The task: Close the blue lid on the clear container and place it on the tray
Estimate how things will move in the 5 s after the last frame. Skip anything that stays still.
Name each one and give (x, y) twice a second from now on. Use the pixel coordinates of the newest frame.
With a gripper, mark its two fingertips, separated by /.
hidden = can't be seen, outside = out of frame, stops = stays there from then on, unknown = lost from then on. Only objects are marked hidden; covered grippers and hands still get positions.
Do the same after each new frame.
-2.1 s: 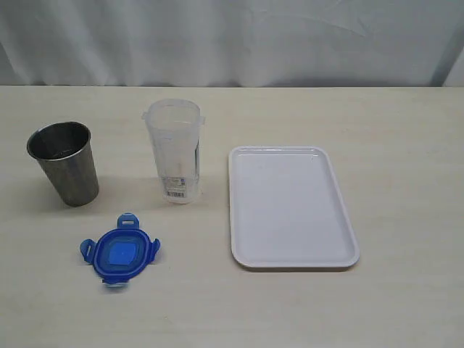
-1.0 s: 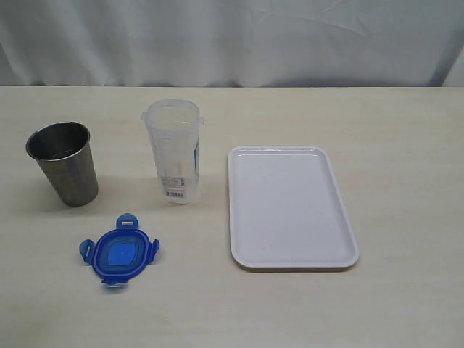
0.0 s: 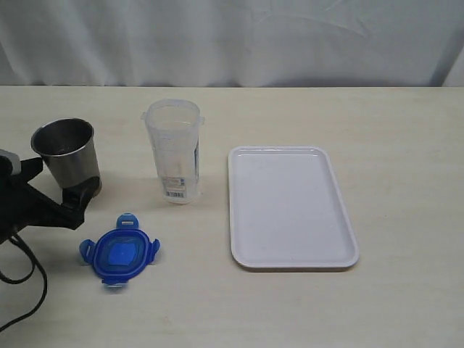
steel cup: (68, 159) (70, 157) (72, 156) (69, 116) (99, 73) (125, 65) (132, 68) (128, 77) (116, 92) (107, 94) (107, 98)
robot's left gripper: (44, 162)/(99, 181) (51, 151)/(104, 167) (61, 145)/(104, 158) (63, 118)/(107, 134) (106, 31)/(144, 72) (123, 37)/(144, 91) (138, 38)/(148, 95) (124, 32)/(142, 87) (105, 75)/(144, 97) (96, 82)/(132, 89) (94, 86)/(138, 97)

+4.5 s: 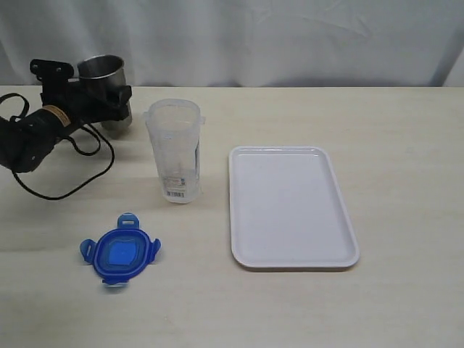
steel cup: (107, 94) (107, 98) (107, 102) stops
robot's left gripper: (96, 82)/(132, 89) (94, 86)/(138, 97) (82, 93)/(128, 103) (54, 139)/(78, 138) (75, 222)/(96, 221) (88, 252)/(110, 250) (52, 232)/(91, 238) (86, 253)/(106, 253) (89, 254)/(105, 254) (78, 244)/(103, 246) (72, 254)/(98, 256)

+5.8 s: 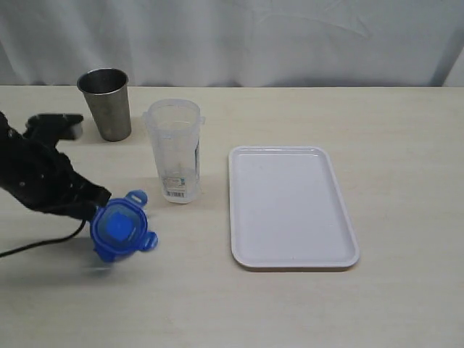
blue lid: (120, 226) (91, 83) (146, 55) (165, 54) (168, 58) (167, 65) (172, 73) (179, 76) (174, 70) (173, 63) (174, 63)
robot's left gripper: (90, 211)/(95, 212) (56, 66)/(61, 69) (117, 19)/(121, 25) (150, 21)/(151, 27) (161, 46)/(161, 52) (149, 40)/(150, 46) (151, 42)/(152, 48) (164, 47)/(165, 54) (154, 33)/(155, 40) (159, 28)/(160, 34) (154, 40)/(156, 46)

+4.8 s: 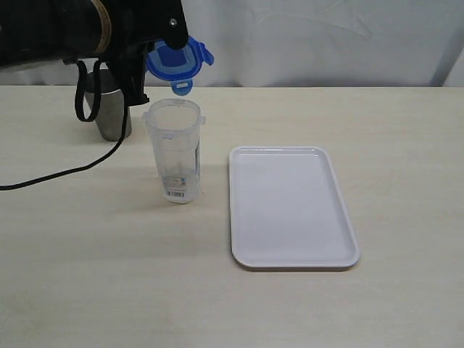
blue lid: (175, 59) (174, 69) (170, 73) hidden hidden (178, 96) (176, 101) (174, 106) (175, 108) (175, 107) (165, 121)
robot's left gripper: (156, 30)/(158, 36) (160, 42)/(161, 48) (158, 43)/(160, 50) (158, 63)/(159, 69) (154, 67)/(156, 74) (160, 92)/(161, 98) (163, 108)/(164, 114) (162, 119)/(163, 126) (163, 123)/(163, 129) (162, 121)/(163, 127) (157, 105)/(161, 131)

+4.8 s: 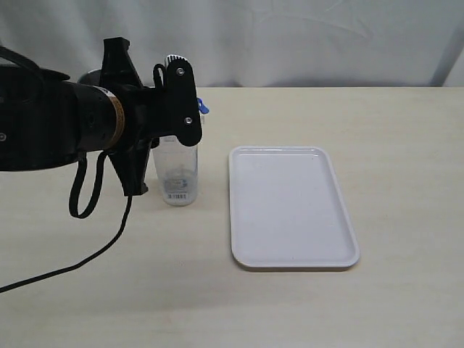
blue lid: (173, 104) (154, 145) (152, 148) (152, 148) (152, 148) (153, 149) (153, 149) (155, 148) (155, 152) (116, 107) (144, 83)
robot's left gripper: (157, 107)/(160, 129) (154, 106)/(160, 131) (69, 46)/(93, 57) (67, 129)/(93, 127) (106, 146)/(130, 144) (118, 147)/(137, 146) (118, 148)/(136, 147) (122, 141)/(139, 139) (133, 142)/(136, 142) (110, 79)/(112, 79) (118, 36)/(121, 38)

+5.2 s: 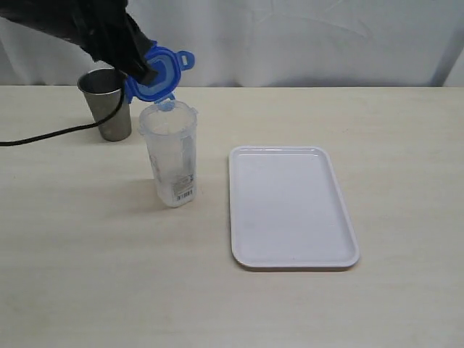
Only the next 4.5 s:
blue lid: (155, 74) (167, 46) (177, 64) (185, 60) (183, 59) (179, 64) (174, 81) (176, 84) (182, 86) (181, 88)
robot's left gripper: (151, 42)/(153, 45) (172, 22)/(173, 26) (177, 55)/(177, 60) (191, 44)/(192, 48) (155, 41)/(156, 45) (179, 38)/(180, 42) (178, 67)/(179, 71) (176, 68)/(177, 72) (190, 71)/(191, 75) (190, 76)/(191, 80)

